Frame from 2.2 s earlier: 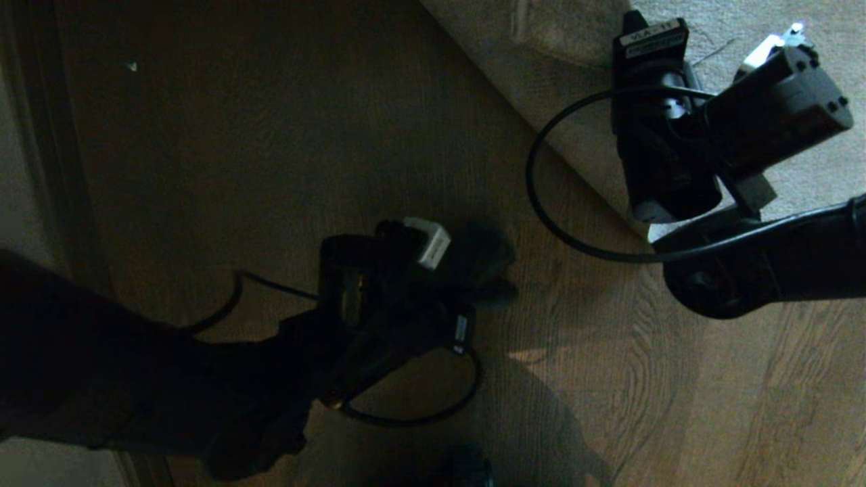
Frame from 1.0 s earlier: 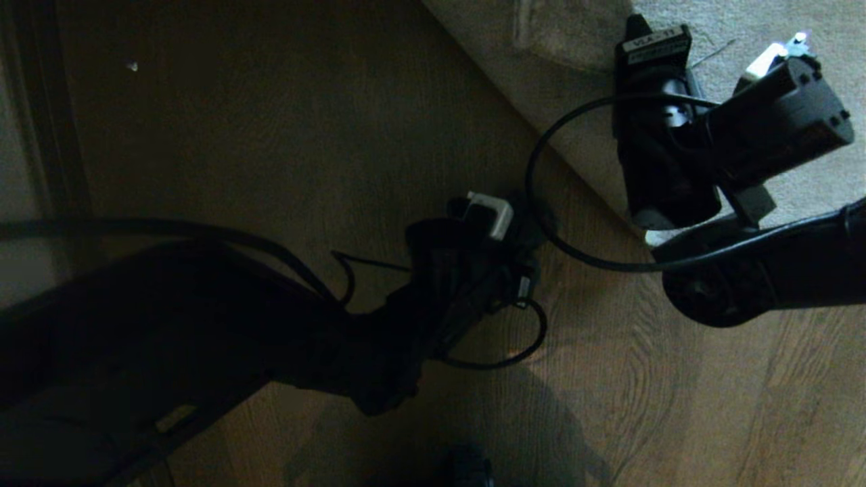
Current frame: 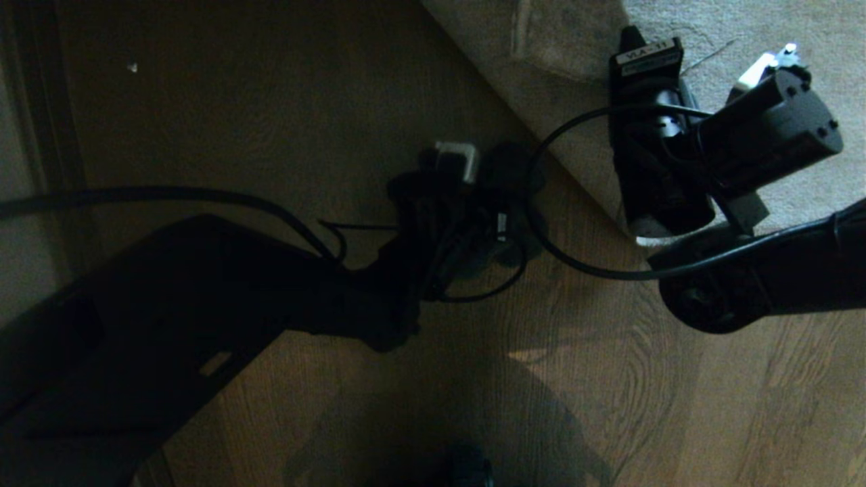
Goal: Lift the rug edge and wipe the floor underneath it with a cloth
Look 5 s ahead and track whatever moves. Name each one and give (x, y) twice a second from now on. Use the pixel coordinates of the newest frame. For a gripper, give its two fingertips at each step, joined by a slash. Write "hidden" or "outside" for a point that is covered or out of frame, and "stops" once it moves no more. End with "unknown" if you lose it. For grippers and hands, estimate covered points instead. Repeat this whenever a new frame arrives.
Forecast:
light gray rug: (683, 108) (681, 108) (680, 108) (675, 109) (664, 110) (657, 111) (654, 111) (652, 111) (649, 111) stops
dark green cloth: (499, 210) (470, 184) (439, 160) (434, 157) (462, 178) (484, 202) (481, 198) (455, 182) (383, 139) (356, 139) (377, 128)
robot's left gripper: (504, 184)/(505, 184) (452, 163)/(453, 163) (395, 147)/(396, 147) (399, 149)/(400, 149) (450, 165)/(452, 166) (501, 186)/(503, 186) (506, 187)/(507, 188) (431, 158)/(432, 158) (351, 130)/(352, 130) (334, 122)/(335, 122) (368, 116)/(370, 116)
robot's right gripper: (641, 59)/(642, 74) (637, 65)/(637, 78) (635, 74)/(636, 87) (621, 74)/(622, 88) (594, 71)/(595, 85) (579, 76)/(581, 89) (576, 79)/(578, 91) (575, 80)/(577, 93) (570, 82)/(572, 95) (567, 86)/(569, 98) (563, 95)/(566, 107)

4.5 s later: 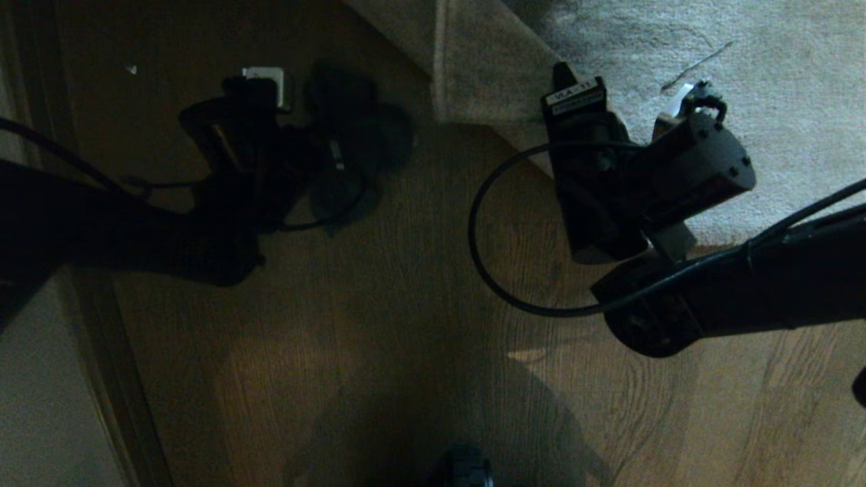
dark green cloth: (355, 139) (378, 127) (403, 129) (427, 200) (439, 210) (399, 167) (318, 137) (358, 183) (419, 232) (469, 249) (482, 242)
robot's left gripper: (335, 121)/(337, 121) (370, 115)/(371, 116) (400, 130)/(403, 130) (432, 226)/(434, 227) (443, 198)/(445, 198) (377, 136)/(379, 137) (283, 120)/(284, 120) (322, 173)/(324, 173) (420, 255)/(422, 257) (475, 260)/(477, 261) (492, 256)/(493, 257)
robot's right gripper: (567, 87)/(569, 99) (563, 96)/(566, 107) (562, 98)/(565, 109) (561, 101)/(564, 112) (561, 103)/(564, 114) (559, 104)/(562, 115) (553, 106)/(557, 117) (551, 115)/(555, 126) (552, 116)/(555, 127) (577, 100)/(580, 111) (593, 87)/(595, 99)

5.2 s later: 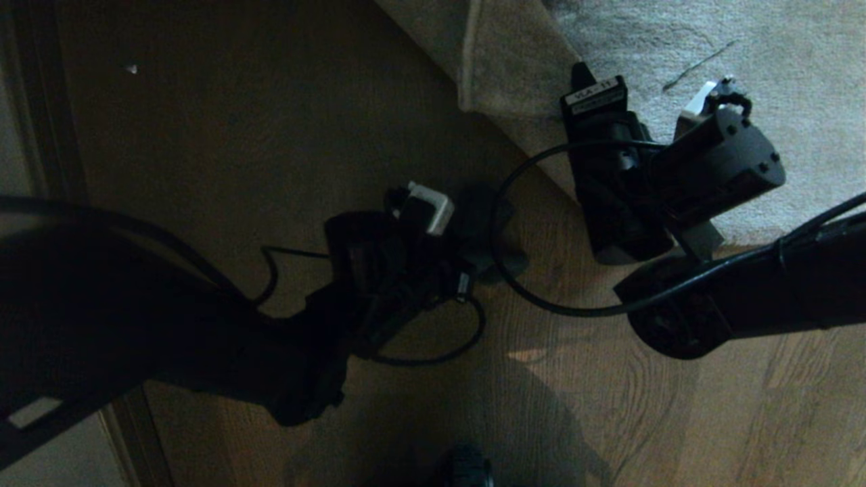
dark green cloth: (482, 238) (440, 206) (376, 177) (354, 168) (349, 180) (411, 262) (460, 275) (469, 258) (436, 223) (364, 179) (312, 172)
robot's left gripper: (477, 237)/(479, 238) (414, 196)/(416, 197) (343, 168)/(345, 168) (297, 146)/(298, 146) (338, 183)/(340, 183) (420, 294)/(421, 295) (476, 301)/(478, 302) (498, 270)/(500, 271) (402, 210)/(404, 210) (327, 157)/(329, 157) (272, 156)/(274, 157)
robot's right gripper: (594, 87)/(596, 99) (592, 89)/(595, 101) (588, 94)/(590, 105) (583, 98)/(586, 109) (579, 103)/(582, 114) (576, 101)/(579, 112) (589, 70)/(590, 83) (588, 77)/(590, 89) (586, 82)/(588, 94) stops

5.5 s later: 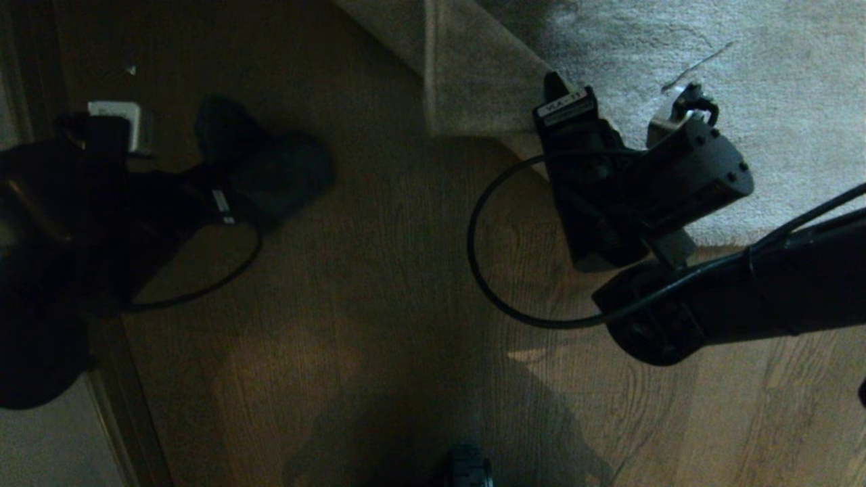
light gray rug: (641, 112) (631, 112) (626, 112) (624, 112) (624, 112) (623, 112) (619, 113) (614, 115) (612, 115) (606, 117) (603, 119)
dark green cloth: (262, 166) (246, 161) (232, 161) (208, 171) (196, 179) (190, 215) (180, 286) (160, 361) (138, 441) (127, 452) (123, 450)
robot's left gripper: (229, 158)/(231, 159) (207, 154)/(209, 154) (196, 151)/(198, 151) (164, 173)/(166, 173) (156, 177)/(158, 177) (150, 210)/(153, 210) (136, 306)/(139, 306) (112, 382)/(115, 382) outside outside outside
robot's right gripper: (556, 89)/(560, 101) (530, 72)/(534, 83) (522, 56)/(527, 66) (523, 61)/(528, 72) (522, 64)/(527, 74) (522, 63)/(527, 73) (506, 69)/(512, 79) (498, 80)/(504, 89) (491, 84)/(498, 93) (471, 101)/(479, 109) (459, 116)/(467, 123)

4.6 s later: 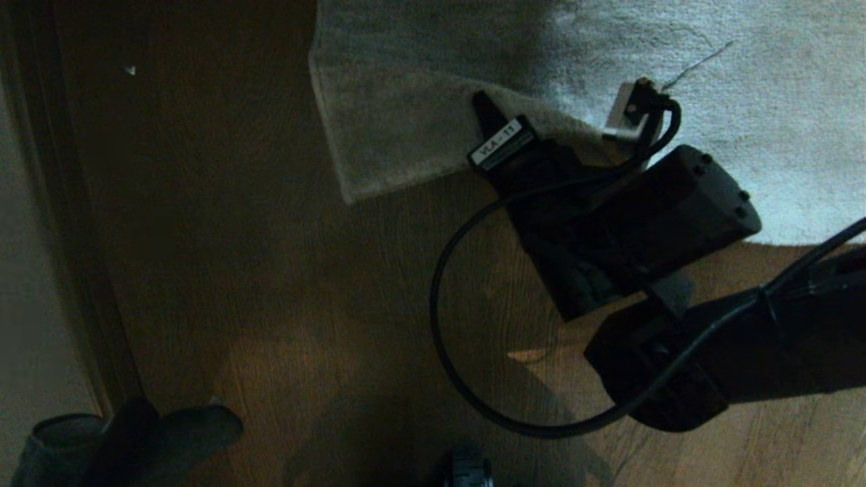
light gray rug: (605, 118) (602, 119) (604, 114) (609, 112) (615, 110) (620, 108) (640, 103) (630, 111) (595, 124) stops
robot's right gripper: (468, 104)/(476, 112) (458, 118)/(465, 125) (457, 111)/(465, 118) (489, 73)/(497, 82) (496, 70)/(504, 80) (483, 47)/(516, 92) outside/(539, 45) outside outside/(547, 40) (488, 123)/(522, 192) (451, 254)/(511, 264)

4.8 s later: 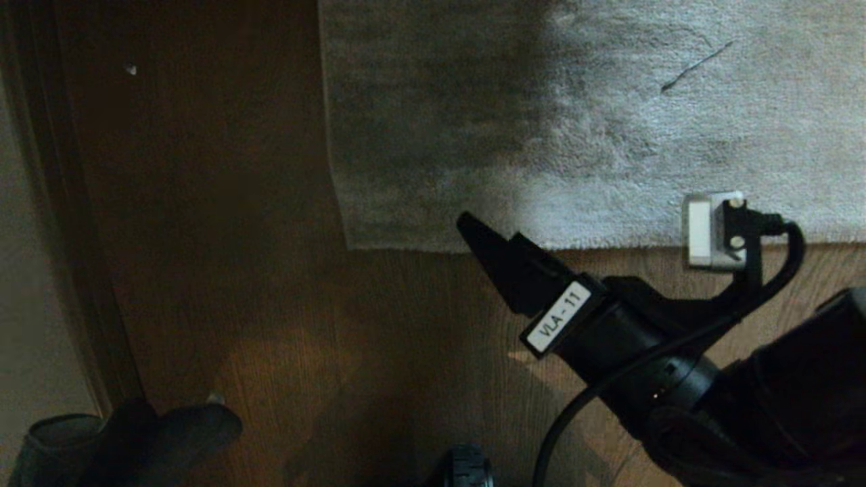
robot's right gripper: (456, 238)/(516, 254) (460, 276)/(497, 279) (469, 290)/(471, 290) (477, 284)/(478, 284) (470, 251)/(471, 251) (449, 245)/(450, 245) (447, 264)/(449, 264) (450, 262)/(451, 261) (413, 293)/(414, 292) (440, 264)/(441, 264) (462, 247)/(464, 247)

